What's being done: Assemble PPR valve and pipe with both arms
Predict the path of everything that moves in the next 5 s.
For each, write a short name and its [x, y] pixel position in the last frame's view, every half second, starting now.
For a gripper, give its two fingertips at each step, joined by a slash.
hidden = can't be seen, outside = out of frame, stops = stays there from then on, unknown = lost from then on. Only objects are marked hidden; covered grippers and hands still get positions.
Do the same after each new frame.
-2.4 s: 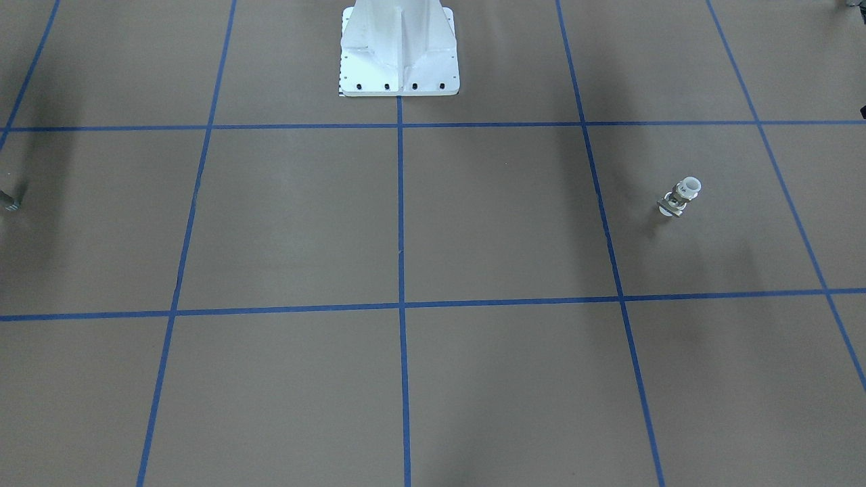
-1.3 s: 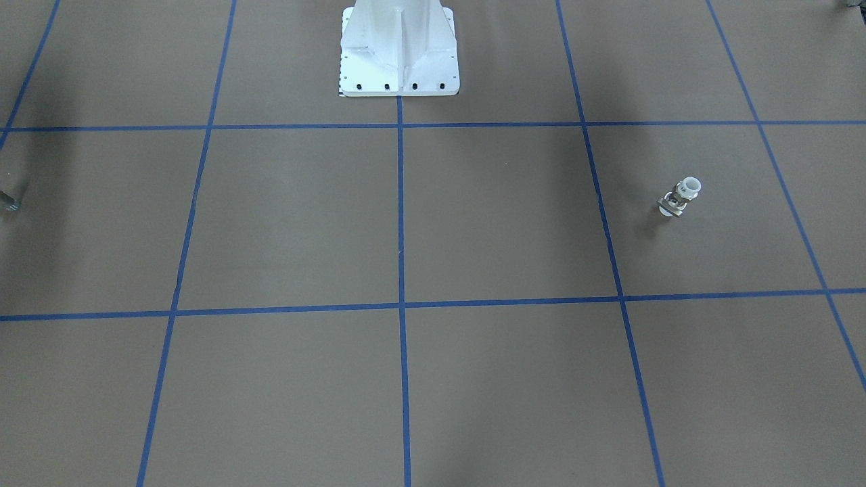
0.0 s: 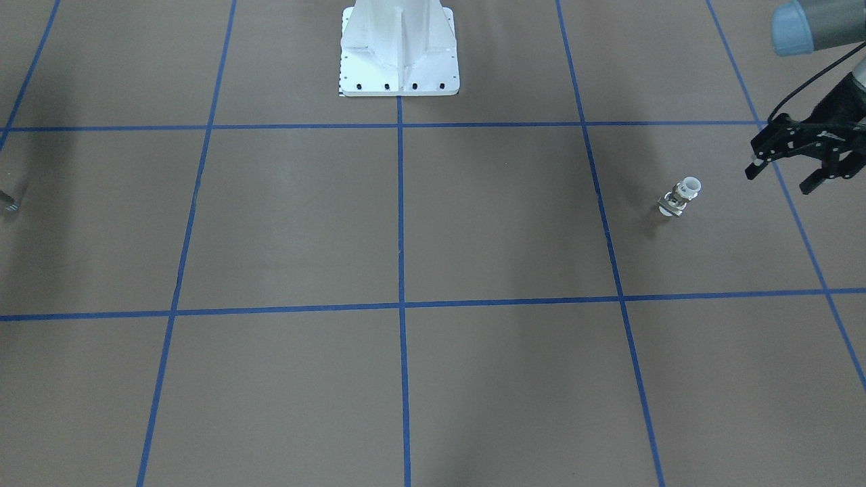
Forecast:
white PPR valve: [679, 198] [679, 198] [679, 198] [679, 198] [680, 196] [671, 194] [620, 195] [543, 206] [441, 226] [391, 235] [390, 235]
robot's left gripper: [805, 193]/[753, 179] [734, 195]/[686, 187] [709, 196]/[662, 190] [707, 198]/[663, 193] [702, 199]/[667, 195] [690, 192]/[669, 189] [654, 187]/[630, 185] [542, 198]/[518, 200] [431, 223]/[407, 228] [409, 235]/[386, 240] [410, 236]/[386, 240]

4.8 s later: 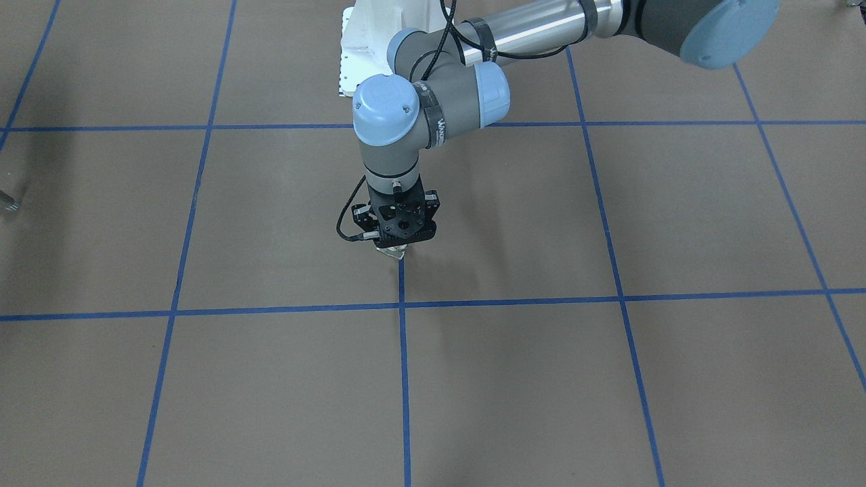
robot's left gripper: [409, 235]/[386, 240] [415, 235]/[382, 240] [423, 232]/[374, 239] [426, 222]/[374, 226] [549, 206]/[492, 201] [781, 204]/[715, 190] outside outside stops
robot's right gripper: outside outside outside outside outside outside outside outside outside [9, 182]/outside [4, 184]/outside

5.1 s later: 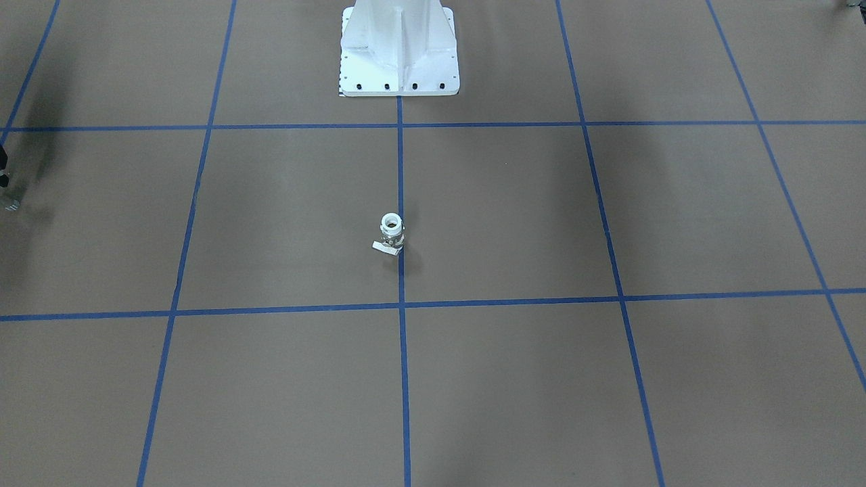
small metal pipe fitting: [5, 200] [5, 200] [5, 200] [13, 205] [30, 215] [63, 219] [109, 220] [251, 214] [307, 211] [357, 209] [387, 206]
robot's right gripper: [4, 185]/outside [7, 189]/outside [4, 191]/outside [4, 193]/outside [25, 205]/[8, 209] [49, 217]/[32, 221] [108, 213]/[89, 216] [256, 207]/[237, 207] [363, 205]/[345, 203] [400, 204]/[384, 199] [394, 205]/[378, 199]

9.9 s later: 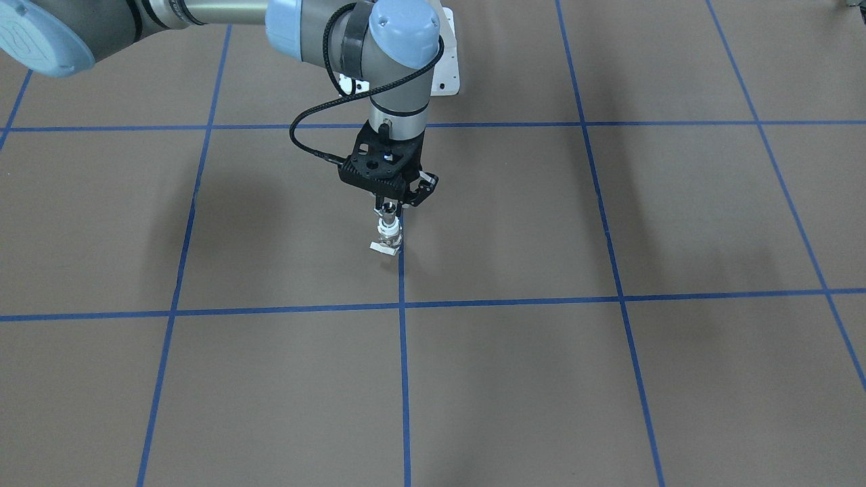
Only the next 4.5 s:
robot's right gripper: [397, 215]/[381, 210] [412, 217]/[365, 202] [402, 227]/[348, 214] [298, 276]/[230, 267] [74, 312]/outside outside outside outside outside outside

